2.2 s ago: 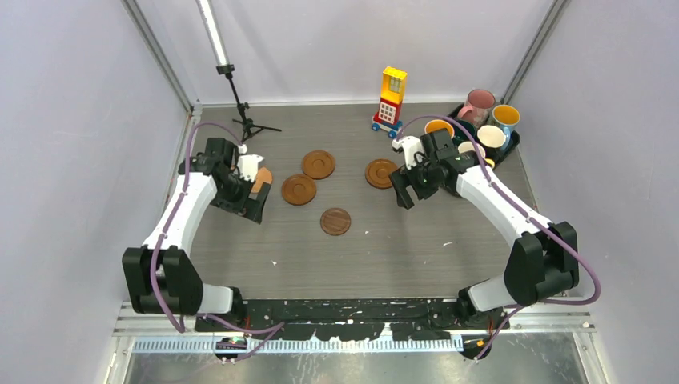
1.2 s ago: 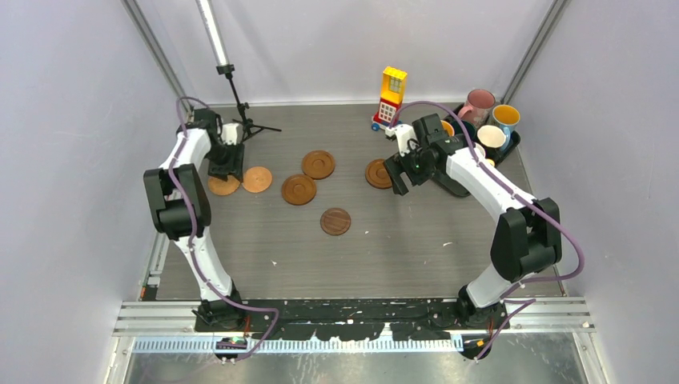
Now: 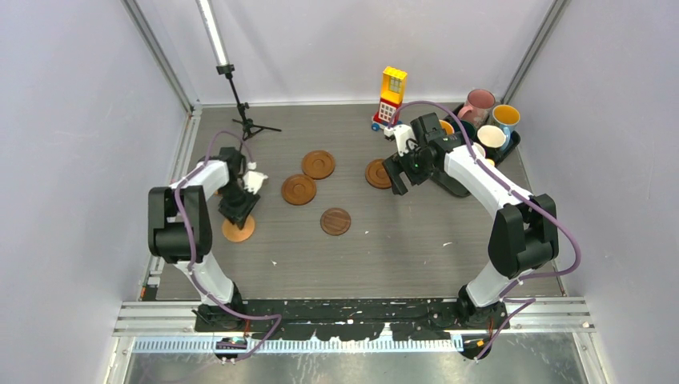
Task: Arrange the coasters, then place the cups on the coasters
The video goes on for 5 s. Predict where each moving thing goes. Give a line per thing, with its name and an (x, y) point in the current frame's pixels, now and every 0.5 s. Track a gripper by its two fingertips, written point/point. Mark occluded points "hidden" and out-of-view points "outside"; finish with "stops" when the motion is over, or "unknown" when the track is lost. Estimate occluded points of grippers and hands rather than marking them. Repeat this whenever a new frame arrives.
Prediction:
light wooden coaster: (238, 227) (219, 232) (219, 232) (220, 231) (220, 231) (220, 231) hidden hidden (220, 231) stops
brown rimmed coaster: (298, 190) (298, 190) (298, 190) (298, 190) (298, 190) (291, 186) (287, 181) hidden (286, 180) stops
dark wooden coaster: (335, 221) (335, 221) (335, 221) (335, 221) (335, 221) (335, 221) (335, 221) (335, 221) (335, 221) (326, 226) (306, 233)
robot's left gripper: (234, 223)/(241, 227) (215, 229)/(222, 233) (213, 207)/(230, 215) (274, 177)/(293, 190) (280, 176)/(296, 187) (279, 178)/(288, 184) (273, 168)/(288, 177) (308, 183)/(322, 198) (323, 206)/(335, 223) (319, 213)/(327, 225) (285, 221)/(293, 232)
robot's right gripper: (395, 192)/(415, 178) (392, 193)/(412, 179) (390, 193)/(410, 179) (374, 180)/(395, 168) (371, 178)/(392, 167) (375, 185)/(395, 173) (376, 185)/(397, 173) (382, 180)/(403, 170) (392, 179)/(414, 170) stops

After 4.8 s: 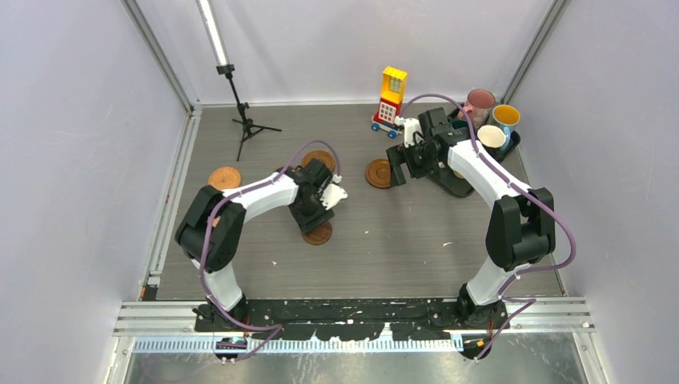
dark wooden coaster: (317, 231) (292, 234) stops
brown rimmed coaster: (317, 164) (317, 164) (317, 164) (317, 164) (317, 164) (317, 164) (318, 165) (334, 172) (350, 180) stops
brown rimmed coaster: (382, 173) (382, 173) (382, 173) (382, 173) (382, 173) (382, 173) (382, 174) (388, 195) (394, 216) (382, 225) (358, 231)
robot's left gripper: (301, 220)/(308, 232) (276, 224)/(284, 235) (269, 213)/(281, 227) (275, 177)/(294, 189) (290, 149)/(310, 159) (293, 148)/(312, 158) (296, 153)/(314, 162) (314, 161)/(327, 169) (342, 170)/(352, 178) (337, 168)/(354, 180) (289, 160)/(311, 172)
robot's right gripper: (392, 184)/(414, 175) (389, 185)/(411, 176) (367, 172)/(388, 164) (347, 164)/(367, 157) (378, 175)/(396, 167) (386, 166)/(402, 158) (385, 177)/(398, 171) (392, 200)/(403, 194) (400, 218)/(409, 212) (389, 223)/(397, 216) (360, 225)/(367, 218)

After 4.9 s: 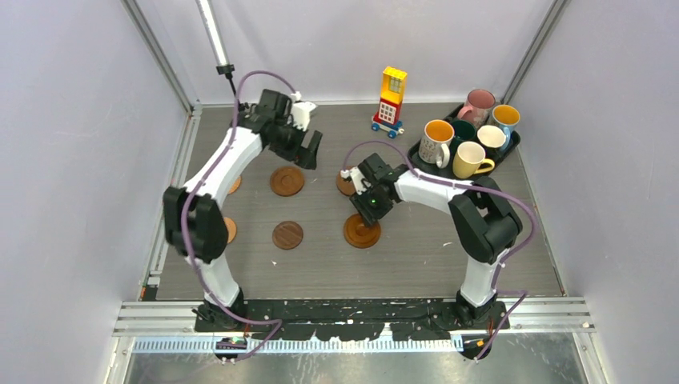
brown rimmed coaster: (362, 230) (343, 232) (348, 236) stops
black tray: (465, 150) (465, 150) (465, 150) (465, 150) (465, 150) (465, 150) (465, 151) (464, 166) (462, 193) (460, 208) (459, 209)
white patterned mug with orange inside: (437, 142) (437, 142) (437, 142) (437, 142) (437, 142) (437, 142) (438, 144) (438, 162) hidden (440, 216) (440, 216)
dark green mug: (463, 134) (463, 134) (463, 134) (463, 134) (463, 134) (463, 134) (463, 135) (461, 151) (457, 178) (454, 194) (454, 195)
pink mug: (477, 107) (477, 107) (477, 107) (477, 107) (477, 107) (477, 107) (476, 108) (469, 121) (458, 145) (452, 159) (452, 160)
blue mug with yellow inside: (504, 122) (504, 122) (504, 122) (504, 122) (504, 122) (504, 122) (503, 122) (499, 132) (490, 152) (485, 164) (485, 165)
black mug with white inside: (490, 141) (490, 141) (490, 141) (490, 141) (490, 141) (490, 141) (491, 142) (492, 155) (491, 179) (490, 193) (490, 194)
yellow mug: (471, 159) (471, 159) (471, 159) (471, 159) (471, 159) (471, 159) (472, 161) (476, 176) (481, 204) (482, 220) (483, 222)
robot's left gripper: (295, 156)/(317, 167) (275, 177)/(299, 188) (274, 177)/(298, 189) (276, 177)/(299, 189) (276, 176)/(300, 187) (277, 175)/(300, 186) (277, 172)/(301, 183) (278, 173)/(301, 183) (279, 179)/(302, 189) (280, 180)/(303, 190) (288, 180)/(310, 191)
robot's right gripper: (366, 225)/(374, 218) (347, 227)/(354, 220) (354, 230)/(361, 223) (363, 207)/(376, 197) (417, 181)/(428, 175) (423, 173)/(433, 166) (425, 175)/(428, 173) (431, 198)/(434, 195) (434, 237)/(435, 234) (439, 263)/(442, 245) (445, 194)/(462, 181)

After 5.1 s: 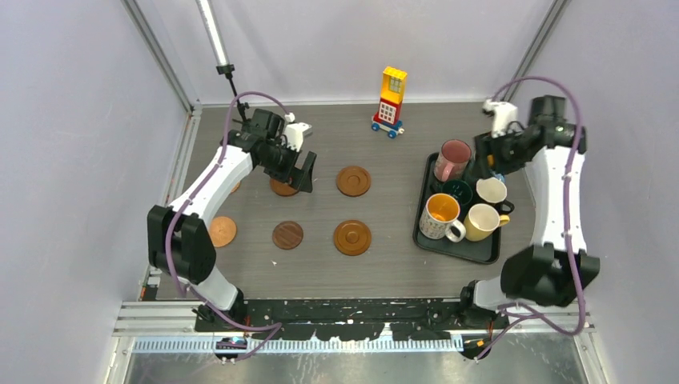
black tray: (459, 209) (459, 209) (459, 209) (459, 208) (451, 202) (446, 198) stops
white patterned mug with orange inside: (440, 216) (440, 216) (440, 216) (439, 216) (432, 212) (427, 210) stops
dark green mug: (454, 195) (454, 195) (454, 195) (452, 194) (442, 189) (434, 186) (433, 186) (433, 186) (433, 186) (433, 186) hidden
pink mug: (452, 160) (452, 160) (452, 160) (451, 160) (438, 155) (430, 152) stops
blue mug with yellow inside: (485, 165) (485, 165) (485, 165) (483, 165) (471, 159) (462, 154) stops
black mug with white inside: (490, 194) (490, 194) (488, 194) (486, 192) (475, 186) (469, 181) (468, 180) (468, 180) (468, 180) hidden hidden
yellow mug: (483, 222) (483, 222) (483, 222) (482, 221) (473, 214) (467, 210) stops
robot's left gripper: (290, 179)/(312, 189) (293, 175)/(315, 184) (293, 175)/(315, 184) (292, 175)/(314, 185) (292, 176)/(314, 186) (292, 176)/(314, 186) (290, 158)/(313, 174) (323, 176)/(344, 196) (329, 194)/(352, 212) stops
robot's right gripper: (472, 175)/(491, 168) (524, 197)/(537, 202) (507, 208)/(519, 215) (493, 209)/(498, 211) (491, 207)/(494, 208) (476, 195)/(478, 196) (496, 177)/(510, 180) (472, 183)/(494, 178) (443, 226)/(461, 219) (434, 227)/(451, 218) (427, 238)/(443, 226)

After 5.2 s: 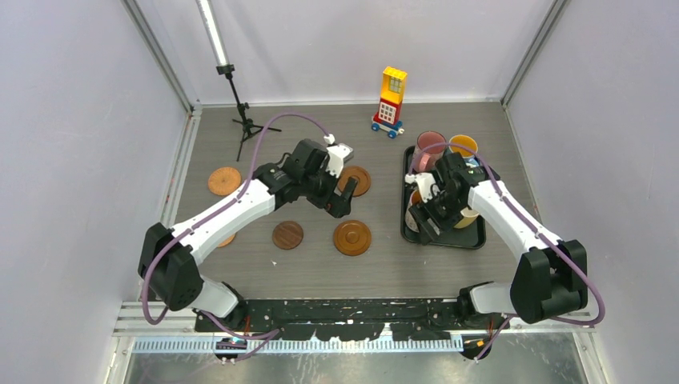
white patterned mug with orange inside: (422, 210) hidden (423, 210) (427, 210) (429, 210) (426, 203) (372, 154) (319, 158) (265, 161) (219, 165) (220, 168)
robot's left gripper: (325, 194)/(350, 210) (332, 198)/(357, 212) (371, 224)/(393, 244) (405, 216)/(426, 234) (411, 221)/(417, 227) (410, 217)/(415, 222) (360, 170)/(365, 174) (230, 173)/(235, 173) (209, 177)/(215, 177) (210, 180)/(215, 181) (210, 183)/(215, 184)
robot's right gripper: (423, 243)/(438, 231) (407, 241)/(420, 228) (449, 186)/(473, 186) (470, 147)/(497, 159) (469, 151)/(496, 163) (469, 157)/(495, 170) (462, 159)/(487, 171) (455, 167)/(478, 178) stops

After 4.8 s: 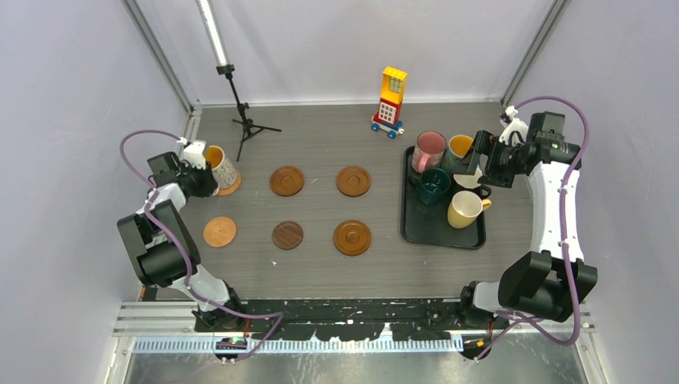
dark green mug: (433, 186) (433, 186) (433, 186) (433, 186) (433, 186) (433, 186) (434, 188) (435, 189) (434, 188) (404, 175) (307, 142)
robot's left gripper: (210, 183)/(216, 184) (204, 180)/(218, 183) (184, 141)/(215, 153) (329, 165)/(341, 190) (389, 164)/(394, 188) (409, 176)/(410, 199) (416, 184)/(415, 202) (422, 188)/(421, 199) (418, 196)/(418, 200) (393, 179)/(395, 183) (291, 164)/(294, 166)
robot's right gripper: (455, 171)/(478, 180) (455, 172)/(478, 181) (460, 178)/(486, 183) (472, 181)/(498, 184) (477, 180)/(503, 187) (474, 182)/(498, 190) (475, 182)/(499, 191) (476, 183)/(500, 192) (478, 184)/(502, 193) (478, 183)/(501, 192) (474, 185)/(496, 196)

